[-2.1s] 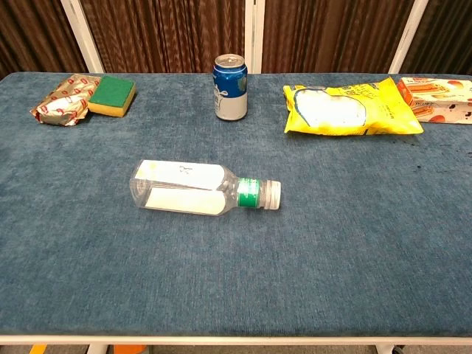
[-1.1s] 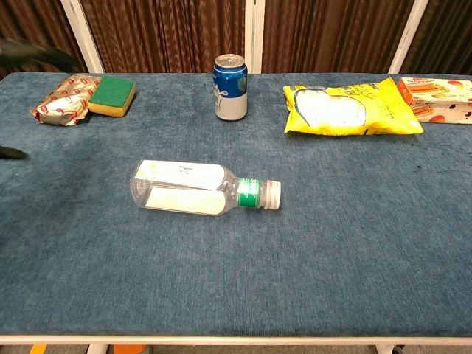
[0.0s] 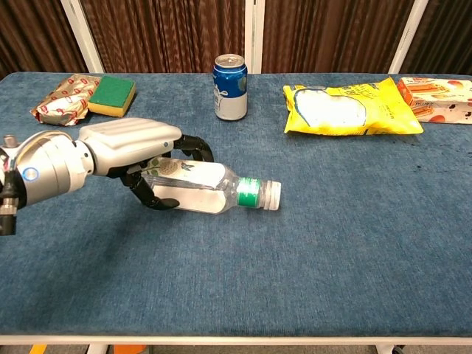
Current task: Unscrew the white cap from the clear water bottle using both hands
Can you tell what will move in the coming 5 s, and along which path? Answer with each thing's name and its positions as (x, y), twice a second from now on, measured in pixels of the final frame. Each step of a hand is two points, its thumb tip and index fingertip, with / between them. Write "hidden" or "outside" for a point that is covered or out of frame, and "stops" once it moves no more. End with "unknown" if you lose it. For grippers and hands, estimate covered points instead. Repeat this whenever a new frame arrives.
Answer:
clear plastic bottle: (197, 187) (199, 170) (202, 118) (216, 120) (223, 115) (223, 116) (224, 119) stops
white bottle cap: (274, 196) (276, 160) (276, 77) (292, 79) (300, 69) (300, 72) (300, 77) (302, 74) (299, 81) stops
left hand: (178, 204)/(212, 165) (183, 186)/(206, 146) (178, 141)/(199, 94) (192, 143)/(213, 95) (200, 137)/(220, 89) (201, 137)/(221, 90) (201, 140)/(221, 94) stops
right hand: outside outside (441, 92)/(408, 46) (354, 93)/(326, 61) (329, 102)/(304, 66) (318, 101)/(293, 62) (318, 101)/(289, 63) (323, 103)/(297, 63) (317, 97)/(288, 63) (325, 104)/(301, 66) (318, 96)/(288, 61)

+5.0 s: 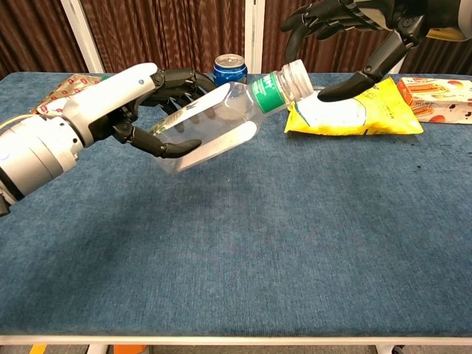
clear plastic bottle: (223, 121) (224, 117) (223, 118) (223, 113) (225, 100) (224, 103) (224, 105) (225, 105) (225, 105) (223, 108) (201, 127)
white bottle cap: (300, 79) (303, 73) (302, 76) (301, 67) (302, 43) (301, 49) (300, 54) (302, 52) (302, 50) (305, 48) (324, 69)
left hand: (201, 142)/(221, 96) (201, 139)/(221, 91) (201, 140)/(220, 93) (201, 136)/(219, 88) (201, 124)/(218, 75) (201, 126)/(218, 77) (201, 129)/(218, 80) (202, 129)/(218, 80) (202, 129)/(219, 80) (199, 131)/(216, 82) (179, 146)/(200, 100)
right hand: (318, 96)/(288, 61) (324, 106)/(299, 63) (317, 95)/(289, 60) (316, 81)/(288, 46) (319, 79)/(295, 35) (326, 79)/(299, 42) (325, 80)/(295, 42) (319, 74)/(290, 38) (309, 66)/(287, 35) (312, 62)/(294, 34) (331, 81)/(313, 55)

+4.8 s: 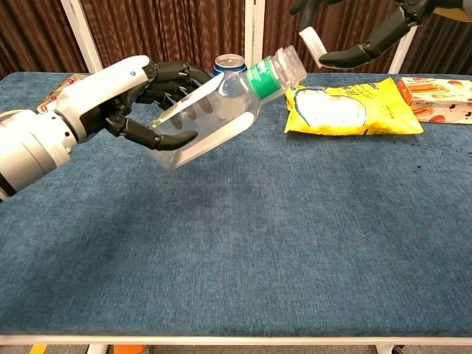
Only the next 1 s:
clear plastic bottle: (221, 111) (171, 150) (151, 166)
white bottle cap: (313, 46) (341, 102) (325, 165)
left hand: (197, 133)/(214, 86) (152, 166)/(178, 121) (102, 153)/(128, 103)
right hand: (319, 60)/(302, 31) (347, 114)/(329, 90) (339, 174)/(317, 151)

